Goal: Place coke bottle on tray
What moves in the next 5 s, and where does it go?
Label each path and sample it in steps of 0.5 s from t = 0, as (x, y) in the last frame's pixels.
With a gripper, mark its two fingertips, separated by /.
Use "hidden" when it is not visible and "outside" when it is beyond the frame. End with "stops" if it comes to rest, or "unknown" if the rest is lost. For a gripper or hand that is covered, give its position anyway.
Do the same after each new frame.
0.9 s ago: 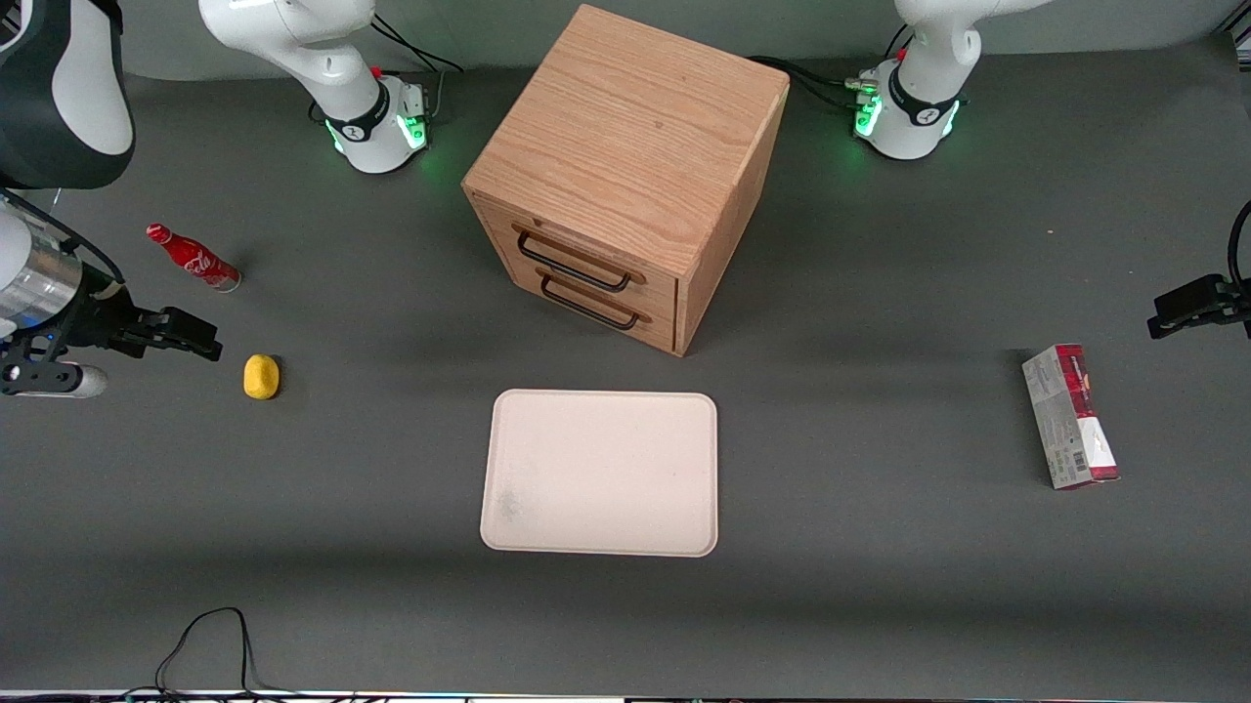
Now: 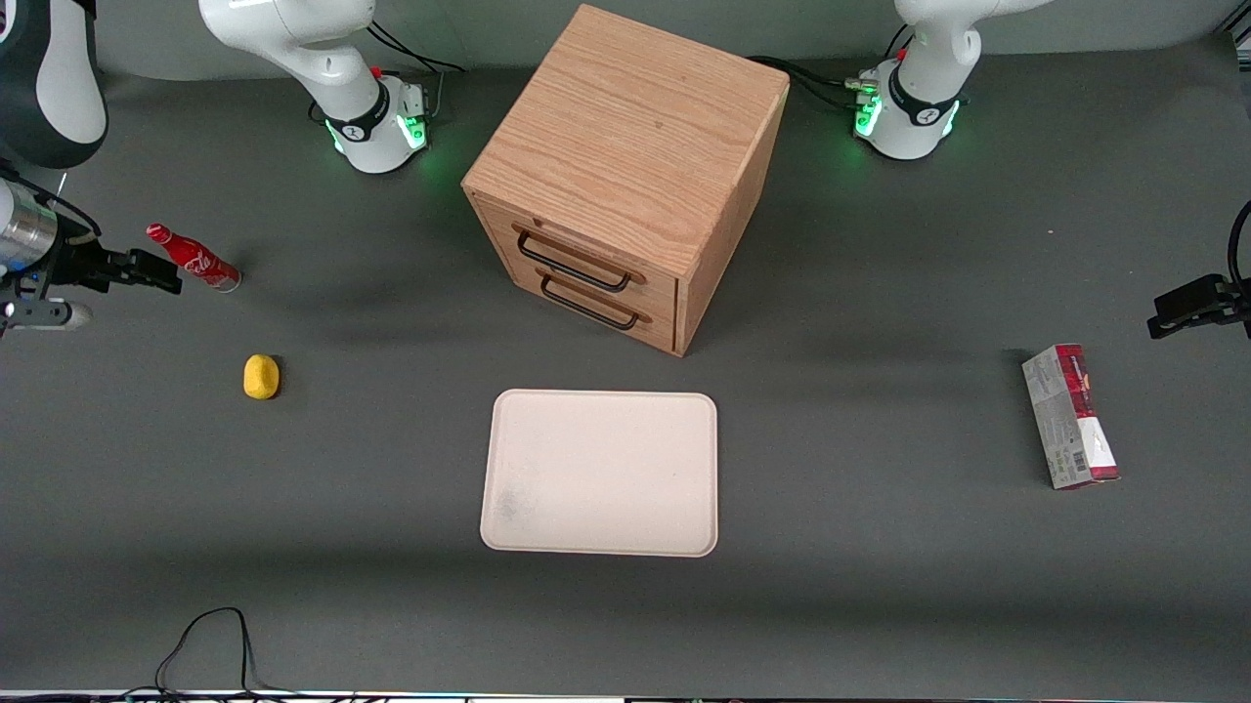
red coke bottle: (197, 260) (197, 260) (197, 260) (199, 260) (201, 262) (177, 283) (162, 330) (277, 404) (417, 468) (493, 498) (504, 501)
gripper: (111, 285)/(176, 287) (106, 244)/(158, 242) (136, 243)/(182, 238) (154, 247)/(194, 242) (166, 249)/(184, 246) (145, 267)/(165, 265) (83, 316)/(108, 314) (211, 401)/(237, 400) (418, 468)/(443, 468) (470, 493)/(492, 492) (467, 500)/(506, 497)

